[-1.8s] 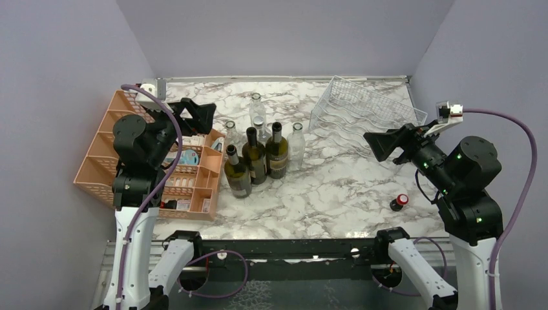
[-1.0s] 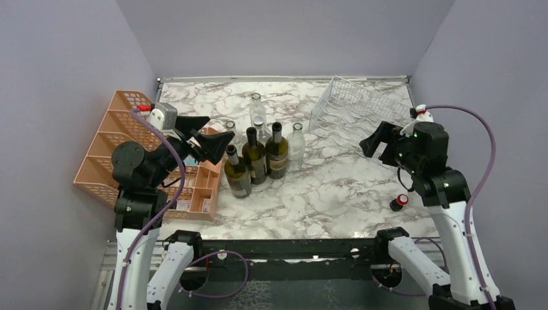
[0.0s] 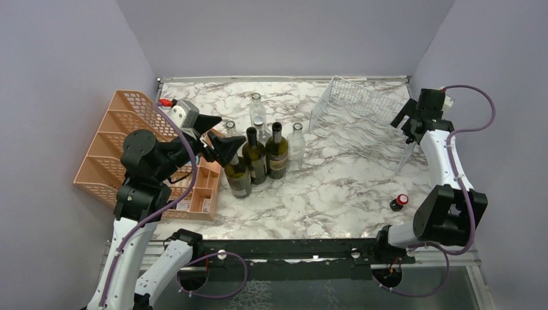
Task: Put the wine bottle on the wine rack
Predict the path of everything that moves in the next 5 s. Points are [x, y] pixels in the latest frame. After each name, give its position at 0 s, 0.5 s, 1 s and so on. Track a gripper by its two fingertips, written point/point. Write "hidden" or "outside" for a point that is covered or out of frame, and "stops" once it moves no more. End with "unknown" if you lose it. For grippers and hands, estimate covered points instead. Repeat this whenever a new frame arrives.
clear glass bottle: [296, 148] [296, 148] [296, 148] [296, 148] [296, 148] [296, 148] [297, 148] [309, 151] [322, 154] stops
white wire wine rack: [364, 121] [361, 117] [358, 114] [355, 110] stops
robot's left gripper: [222, 117]/[245, 135] [226, 114]/[248, 131] [224, 112]/[247, 128] [218, 110]/[242, 124] [216, 111]/[241, 125] [217, 107]/[242, 121] [219, 103]/[244, 117] [232, 89]/[252, 107] [289, 114]/[300, 137] [314, 150]/[320, 176] [316, 159]/[320, 183]
robot's right gripper: [398, 126]/[420, 140] [387, 112]/[406, 121] [395, 95]/[418, 105] [327, 124]/[341, 118] [298, 142]/[307, 127] [288, 140]/[295, 128] [289, 135]/[292, 128] [306, 129]/[311, 123] [329, 124]/[335, 119] [330, 132]/[335, 125] [329, 138]/[332, 131]

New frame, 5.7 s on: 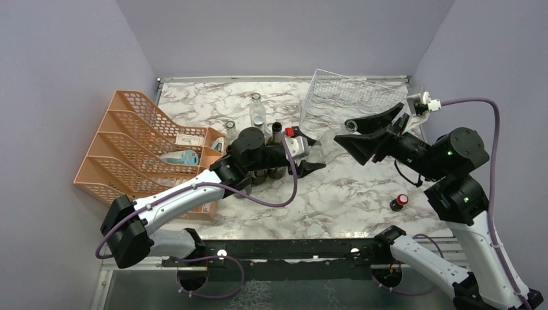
clear glass bottle: [323, 150] [325, 134] [326, 130] [326, 130] [330, 132] [336, 139] [328, 147] [320, 149] [320, 138] [319, 123] [318, 114]
robot's left gripper: [321, 143]/[326, 162] [317, 112]/[320, 131] [322, 115]/[318, 129] [325, 117]/[319, 130] [326, 108]/[319, 130] [296, 90]/[315, 121] [262, 105]/[288, 128] [244, 116]/[271, 135] [242, 122]/[269, 140] [243, 123]/[269, 142] [248, 124]/[274, 142]
robot's right gripper: [336, 136]/[345, 122] [360, 128]/[373, 116] [333, 132]/[352, 124] [326, 148]/[338, 141] [332, 144]/[346, 138] [337, 148]/[352, 146] [324, 167]/[337, 165] [316, 159]/[329, 160] [314, 149]/[327, 152] [309, 133]/[321, 137] [307, 122]/[319, 128]

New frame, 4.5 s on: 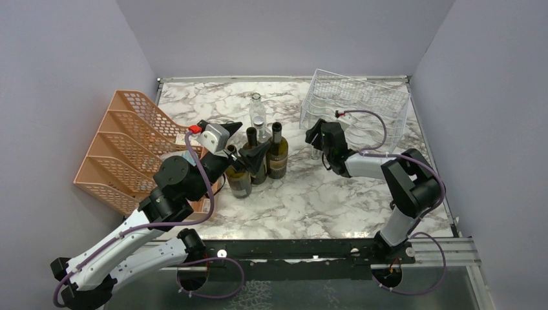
clear glass bottle: [319, 122] [318, 114] [317, 111] [317, 110] [317, 110] [317, 110] [317, 108] [317, 105] stops
robot's left gripper: [243, 123]/[270, 142] [248, 124]/[274, 142] [248, 124]/[274, 142] [249, 124]/[275, 142] [249, 124]/[275, 142] [250, 124]/[276, 143] [252, 122]/[279, 140] [255, 118]/[281, 138] [254, 118]/[280, 138] [240, 119]/[267, 136] [234, 120]/[262, 137]
robot's right gripper: [309, 132]/[321, 136] [307, 121]/[319, 127] [308, 119]/[319, 126] [306, 115]/[322, 124] [308, 113]/[327, 123] [304, 123]/[322, 128] [304, 138]/[311, 140] [306, 132]/[311, 135] [301, 129]/[317, 136] [300, 134]/[316, 132] [287, 143]/[296, 131]

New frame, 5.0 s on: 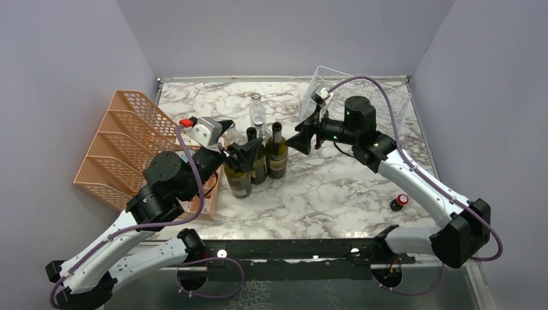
green wine bottle with brown label: [277, 154] [277, 154] [280, 155] [294, 158] [312, 159] [316, 164] [315, 164] [319, 161] [327, 153] stops
robot's left gripper: [234, 121]/[262, 137] [236, 121]/[265, 138] [240, 121]/[267, 138] [257, 127]/[281, 148] [289, 158]/[303, 182] [306, 161]/[316, 186] [310, 158]/[318, 183] [312, 156]/[318, 178] [321, 132]/[324, 153] [327, 131]/[323, 146] [329, 135]/[322, 149]
robot's right gripper: [285, 143]/[294, 130] [272, 137]/[279, 123] [272, 133]/[275, 126] [293, 136]/[297, 130] [320, 134]/[326, 130] [324, 137]/[330, 133] [327, 141]/[331, 136] [329, 145]/[341, 132] [350, 154]/[364, 143] [346, 177]/[362, 171] [334, 194]/[347, 189]

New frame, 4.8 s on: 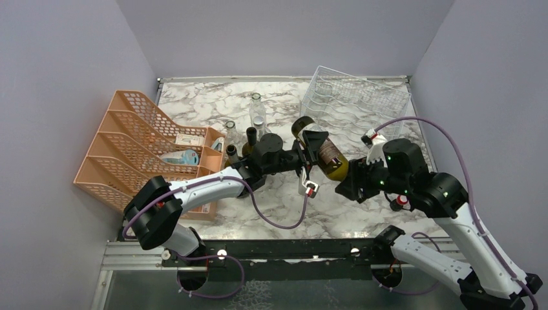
green wine bottle with brown label: [325, 153] [324, 154] [323, 153] [344, 143] [347, 147] [337, 160] [333, 159] [334, 152] [338, 145] [336, 132] [337, 122]
robot's left gripper: [329, 134]/[322, 148] [329, 136]/[321, 149] [329, 135]/[321, 148] [330, 129]/[321, 146] [302, 91]/[322, 117] [289, 121]/[312, 139] [280, 126]/[302, 144] [281, 127]/[302, 148] [280, 126]/[301, 147] [280, 123]/[302, 144] [283, 122]/[305, 143]
robot's right gripper: [336, 189]/[351, 184] [332, 192]/[344, 188] [333, 190]/[339, 187] [346, 180]/[354, 179] [345, 185]/[352, 185] [335, 191]/[342, 192] [331, 187]/[338, 188] [330, 180]/[338, 181] [333, 172]/[340, 174] [325, 157]/[331, 159] [324, 142]/[330, 145]

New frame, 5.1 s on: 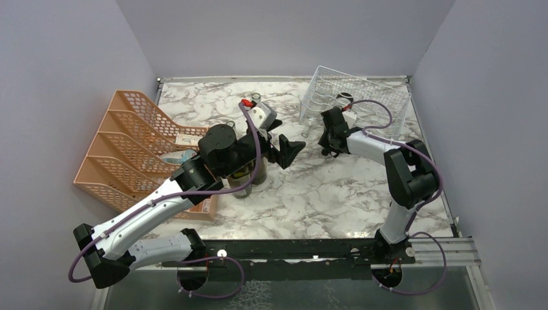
dark green wine bottle with grey label: [254, 159] [254, 159] [254, 159] [254, 159] [254, 159] [254, 159] [254, 159] [255, 159] [268, 164] [274, 166] [275, 166]
robot's left gripper: [283, 122]/[305, 143] [284, 123]/[306, 143] [284, 124]/[306, 144] [271, 116]/[296, 136] [236, 107]/[266, 124] [210, 108]/[242, 117] [196, 110]/[229, 115] [197, 110]/[231, 115] [203, 111]/[237, 116] [218, 112]/[250, 120] [218, 113]/[250, 121]
robot's right gripper: [324, 142]/[330, 145] [325, 138]/[331, 141] [320, 130]/[333, 137] [326, 125]/[341, 131] [303, 136]/[313, 132] [265, 145]/[274, 134] [246, 137]/[256, 124] [246, 139]/[250, 133] [260, 144]/[264, 138] [268, 150]/[277, 140] [263, 149]/[270, 141]

